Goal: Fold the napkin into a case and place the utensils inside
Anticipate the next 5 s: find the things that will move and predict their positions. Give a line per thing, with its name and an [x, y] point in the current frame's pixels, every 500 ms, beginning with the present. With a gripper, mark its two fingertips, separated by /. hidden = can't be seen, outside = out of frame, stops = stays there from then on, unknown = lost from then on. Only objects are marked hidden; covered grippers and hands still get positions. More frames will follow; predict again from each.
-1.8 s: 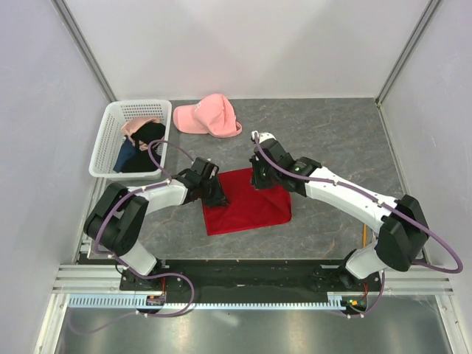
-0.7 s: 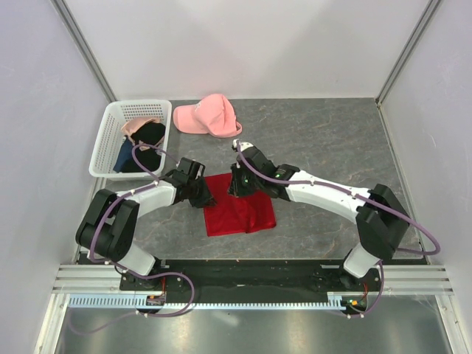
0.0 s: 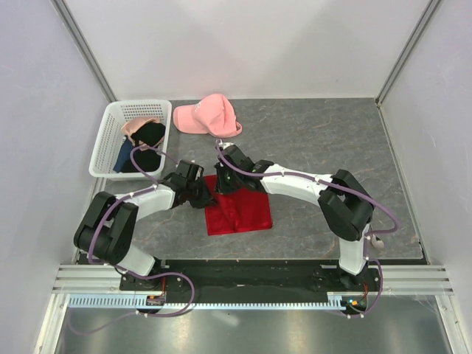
robot's left gripper: [215, 203]/[216, 203] [196, 200]/[200, 198] [194, 196]/[202, 192] [204, 186]/[209, 183] [202, 182]/[207, 179] [202, 180]/[205, 179] [200, 172]/[205, 170] [211, 199]/[213, 199] [215, 212]/[217, 211] [222, 221]/[224, 220] [231, 232]/[233, 231]
robot's right gripper: [216, 190]/[216, 190] [202, 194]/[210, 192] [218, 186]/[230, 183] [254, 218]/[254, 218] [263, 219]/[263, 219] [267, 221]/[267, 221] [255, 174]/[258, 174] [254, 169]/[254, 169] [257, 171]/[260, 170] [270, 216]/[270, 216] [286, 214]/[288, 214]

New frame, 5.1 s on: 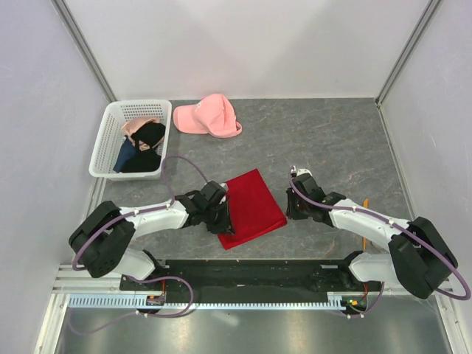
robot's left gripper: [232, 233]/[234, 232] [224, 200]/[226, 200] [217, 208]/[218, 208] [228, 230]/[229, 230] [221, 231]/[222, 231] [231, 231]/[232, 231] [232, 227]/[233, 227] [231, 228]/[232, 227] [229, 227]/[234, 226] [225, 234]/[227, 234] [224, 237]/[226, 236]
robot's right gripper: [287, 213]/[289, 213] [277, 213]/[278, 213] [285, 204]/[285, 204] [280, 180]/[283, 179] [273, 203]/[275, 203] [269, 182]/[278, 180] [284, 211]/[292, 212] [286, 225]/[290, 226] [286, 223]/[286, 223] [282, 219]/[282, 219] [245, 200]/[245, 200]

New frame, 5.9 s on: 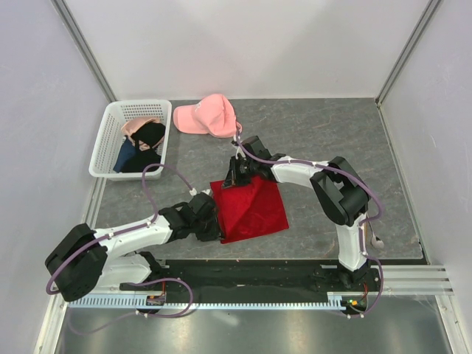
robot's left gripper: [222, 237]/[224, 237] [222, 238]/[223, 238] [218, 238]/[221, 237] [226, 222]/[230, 221] [237, 223]/[241, 222] [244, 220]/[248, 220] [248, 219]/[252, 218] [244, 217]/[247, 216] [237, 220]/[240, 220] [232, 227]/[235, 227] [231, 227]/[234, 227]
robot's right gripper: [224, 187]/[224, 187] [222, 185]/[222, 185] [222, 185]/[222, 185] [222, 174]/[229, 175] [253, 181]/[256, 182] [259, 185]/[262, 185] [257, 183]/[260, 183] [255, 183]/[258, 183] [254, 178]/[258, 178] [259, 179]/[262, 179] [260, 170]/[264, 170]

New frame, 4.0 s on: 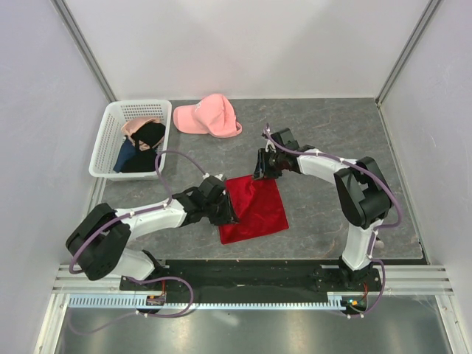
robot's left gripper: [235, 222]/[239, 221] [232, 227]/[235, 226] [229, 230]/[232, 229] [228, 230]/[231, 229] [231, 230]/[233, 229] [227, 235]/[230, 235] [225, 227]/[232, 226] [212, 190]/[222, 187] [215, 189]/[224, 186] [218, 185]/[223, 184] [217, 184]/[220, 183]
robot's right gripper: [254, 178]/[258, 179] [259, 178]/[263, 178] [261, 170]/[265, 170] [266, 172]/[270, 172] [262, 166]/[268, 166] [264, 177]/[269, 177] [265, 173]/[272, 172] [257, 168]/[269, 166] [264, 204]/[271, 202] [266, 208]/[270, 207] [270, 210]/[273, 209]

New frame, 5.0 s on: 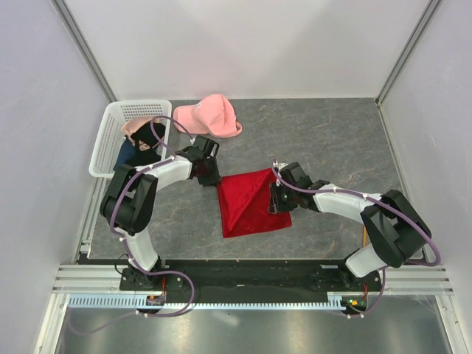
red napkin: [254, 203] [256, 200] [258, 198] [258, 198] [258, 198] [258, 198] [258, 198] [259, 196] [260, 195] [260, 194] [235, 195]
robot's left gripper: [217, 184]/[221, 183] [216, 183]/[223, 180] [199, 174]/[209, 169] [191, 179]/[201, 174] [192, 181]/[201, 176] [192, 181]/[201, 176] [196, 187]/[205, 181] [211, 196]/[220, 189] [218, 195]/[227, 188] [224, 190]/[228, 186] [216, 183]/[216, 183]
robot's right gripper: [269, 210]/[273, 210] [276, 201]/[279, 200] [248, 200]/[259, 195] [232, 222]/[238, 217] [234, 225]/[238, 222] [234, 231]/[241, 224] [237, 225]/[237, 225] [240, 219]/[240, 219] [243, 219]/[243, 219] [243, 219]/[243, 219] [234, 220]/[234, 220]

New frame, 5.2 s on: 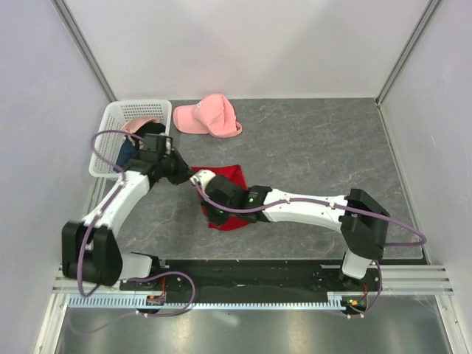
red napkin: [223, 196] [167, 199] [204, 209] [217, 211] [218, 212] [218, 212] [219, 213] [221, 215] [221, 215] [222, 215] [236, 207]
robot's left gripper: [197, 174]/[197, 174] [183, 165]/[183, 165] [229, 183]/[229, 183] [232, 170]/[251, 165] [231, 211]/[245, 211] [242, 231]/[254, 233] [246, 233]/[252, 235] [255, 234]/[255, 234] [246, 217]/[260, 219] [209, 194]/[222, 191] [203, 189]/[215, 185]
robot's right gripper: [208, 219]/[208, 219] [173, 218]/[173, 218] [228, 227]/[228, 227] [250, 227]/[261, 225] [252, 210]/[262, 210] [252, 203]/[255, 203] [253, 202]/[253, 202] [253, 201]/[253, 201] [258, 209]/[264, 209] [253, 235]/[259, 235] [275, 222]/[275, 222]

